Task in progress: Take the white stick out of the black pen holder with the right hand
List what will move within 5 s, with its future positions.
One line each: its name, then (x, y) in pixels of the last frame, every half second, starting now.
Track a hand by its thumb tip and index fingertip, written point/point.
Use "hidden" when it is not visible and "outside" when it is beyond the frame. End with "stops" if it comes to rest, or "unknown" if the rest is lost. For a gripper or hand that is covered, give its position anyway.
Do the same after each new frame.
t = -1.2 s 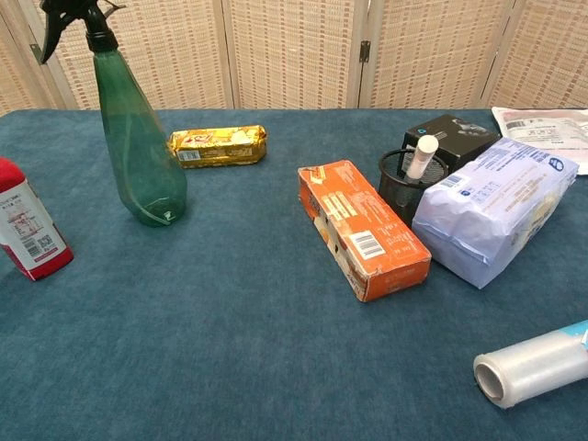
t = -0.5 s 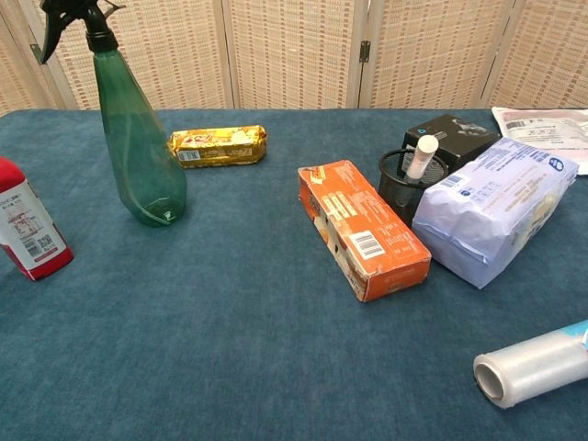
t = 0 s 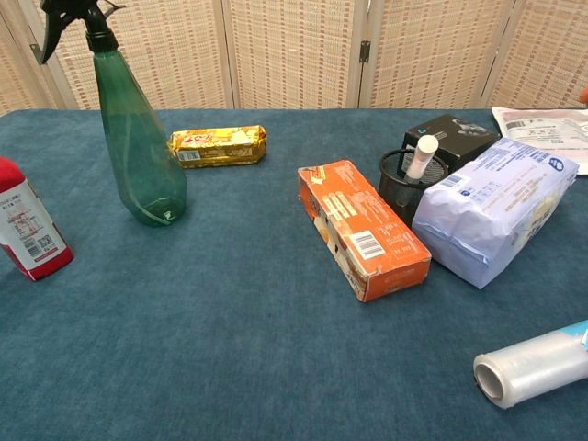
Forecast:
translucent white capped stick: (413, 174) (413, 174) (413, 174) (413, 174) (415, 167) (470, 89) (513, 67) (548, 62) (554, 72) (556, 68) (561, 62)
five-fingered robot hand: (586, 168)/(582, 100) (499, 176)/(480, 131) (434, 180)/(427, 147) (415, 182)/(412, 156) (412, 175)/(411, 155) (466, 92)/(468, 74) (519, 55)/(520, 41) (568, 35)/(567, 24) (568, 44)/(569, 31) (571, 40)/(572, 26) (579, 29)/(580, 18)

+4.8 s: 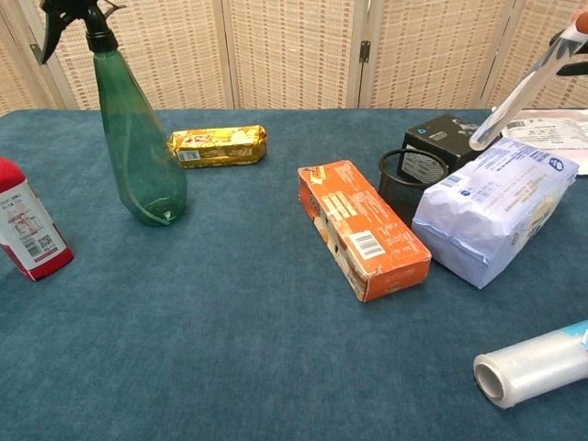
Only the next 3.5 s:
translucent white capped stick: (548, 67) (581, 54) (515, 63) (446, 77) (432, 119) (440, 143) (453, 153) (456, 155)
five-fingered robot hand: (577, 23)/(574, 16) (582, 39)/(586, 21) (521, 38)/(537, 15) (443, 68)/(460, 45) (427, 114)/(441, 93) (438, 130)/(435, 96) (549, 91)/(558, 33) outside

